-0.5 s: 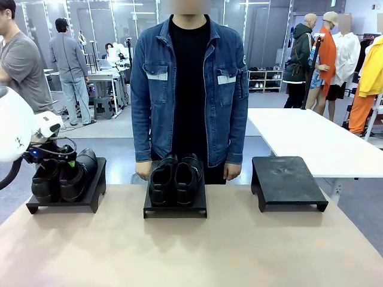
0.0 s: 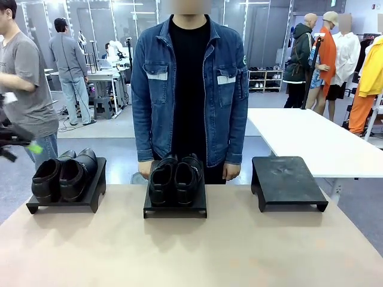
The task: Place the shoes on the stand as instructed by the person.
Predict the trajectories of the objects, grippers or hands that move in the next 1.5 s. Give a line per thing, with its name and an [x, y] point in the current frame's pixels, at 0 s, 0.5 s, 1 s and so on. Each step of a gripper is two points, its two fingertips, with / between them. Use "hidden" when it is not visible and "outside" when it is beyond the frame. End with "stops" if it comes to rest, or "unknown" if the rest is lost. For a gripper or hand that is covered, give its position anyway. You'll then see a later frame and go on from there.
robot's left gripper: [38, 153]/[16, 159] outside outside outside

